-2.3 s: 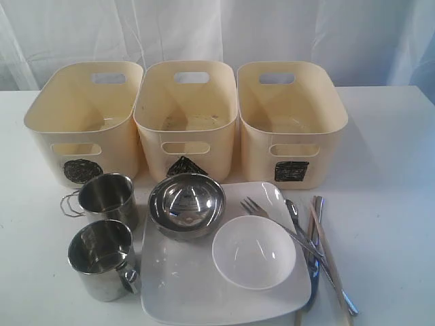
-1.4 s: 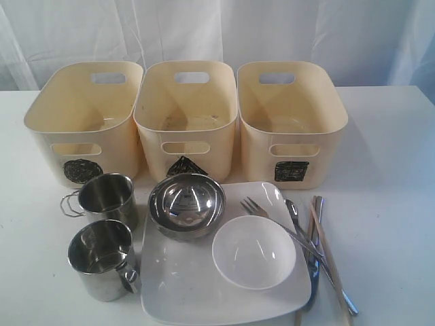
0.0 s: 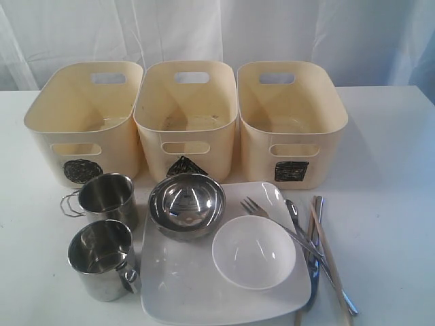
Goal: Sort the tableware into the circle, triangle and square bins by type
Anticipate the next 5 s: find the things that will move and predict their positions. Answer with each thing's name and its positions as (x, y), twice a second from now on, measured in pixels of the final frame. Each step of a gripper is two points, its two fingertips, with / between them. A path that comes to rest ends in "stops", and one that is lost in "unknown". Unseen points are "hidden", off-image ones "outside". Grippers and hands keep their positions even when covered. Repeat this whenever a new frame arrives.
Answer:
steel mug with wire handle: (108, 202) (108, 202) (108, 202) (108, 202) (108, 202) (108, 202) (108, 202) (108, 202) (108, 202) (113, 208) (117, 205)
black gripper: outside outside outside outside (28, 164)/(29, 176) (51, 172)/(55, 184) (82, 165)/(84, 175) (96, 170)/(96, 180) (104, 182)/(96, 194) (104, 189)/(93, 205) (105, 186)/(96, 202)

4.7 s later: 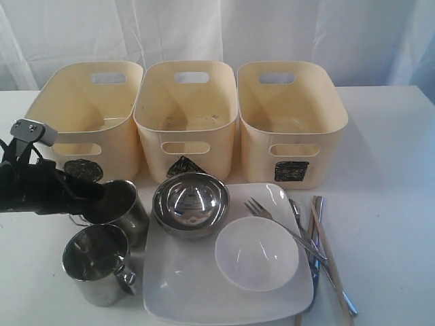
steel mug with wire handle: (116, 212) (118, 201) (114, 172) (99, 131) (74, 81) (84, 98) (90, 113) (90, 118) (97, 117) stops
black gripper: (104, 190)/(92, 207) (106, 183)/(98, 199) (101, 156)/(94, 173) (83, 115)/(75, 134) (57, 65)/(50, 87) (76, 87)/(68, 102) (85, 104)/(78, 115) (86, 109)/(80, 120) (80, 105)/(80, 119) (66, 74)/(69, 90) (69, 45)/(70, 56)

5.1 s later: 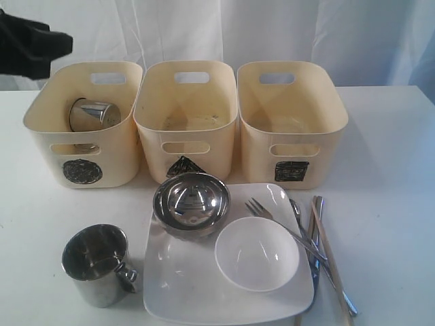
steel mug with flat handle: (99, 266) (99, 266) (99, 266) (99, 266) (99, 266) (97, 267) (92, 264) (86, 251) (66, 192) (39, 126) (21, 78)
black gripper: (71, 39)/(71, 50) (62, 145)/(69, 163) (58, 185)/(71, 207) (62, 203)/(75, 223) (87, 233)/(80, 243) (88, 240)/(77, 252) (83, 236)/(67, 251) (77, 223)/(59, 242) (53, 176)/(40, 198) (25, 115)/(17, 135) (7, 68)/(0, 85)

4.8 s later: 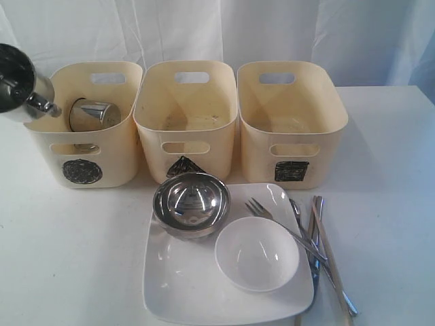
steel mug with flat handle: (19, 84) (23, 70) (46, 90) (70, 118) (83, 141) (86, 147) stops
black gripper: (5, 73)/(0, 92) (8, 61)/(0, 76) (42, 88)/(29, 95) (68, 107)/(57, 114) (72, 99)/(69, 109) (113, 94)/(112, 105) (158, 168)/(154, 179) (166, 180)/(159, 190) (175, 193)/(160, 200) (171, 192)/(158, 199) (167, 190)/(156, 198)

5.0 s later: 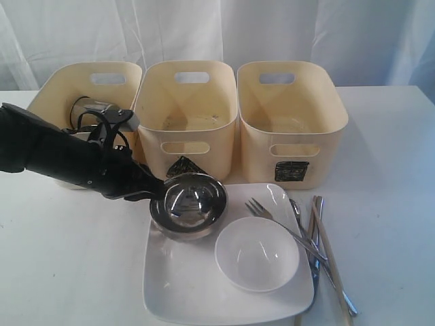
steel bowl: (188, 206) (185, 201) (185, 178) (134, 88) (101, 80) (96, 92) (103, 100) stops
black gripper: (167, 190)/(156, 198) (166, 183)/(157, 191) (166, 158)/(158, 167) (115, 86)/(106, 98) (96, 92)/(86, 97) (103, 100)/(94, 104) (105, 93)/(98, 98) (143, 69)/(139, 79) (188, 109)/(184, 122) (215, 172)/(209, 185) (221, 200)/(214, 212)

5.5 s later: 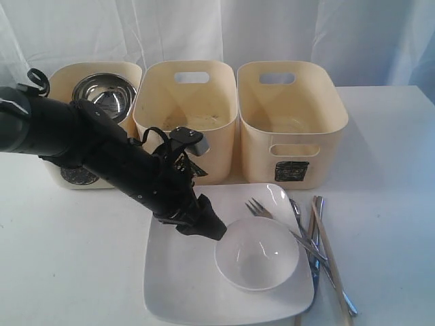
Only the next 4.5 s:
white bowl: (257, 254) (258, 254) (260, 254) (262, 255) (261, 254) (261, 254) (252, 259) (242, 245) (238, 198) (225, 136)
black gripper: (226, 229)/(220, 239) (227, 229)/(220, 239) (231, 228)/(225, 239) (239, 231)/(230, 241) (243, 239)/(229, 247) (247, 247)/(229, 252) (244, 248)/(230, 258) (236, 230)/(226, 246) (231, 179)/(223, 204) (215, 115)/(212, 151)

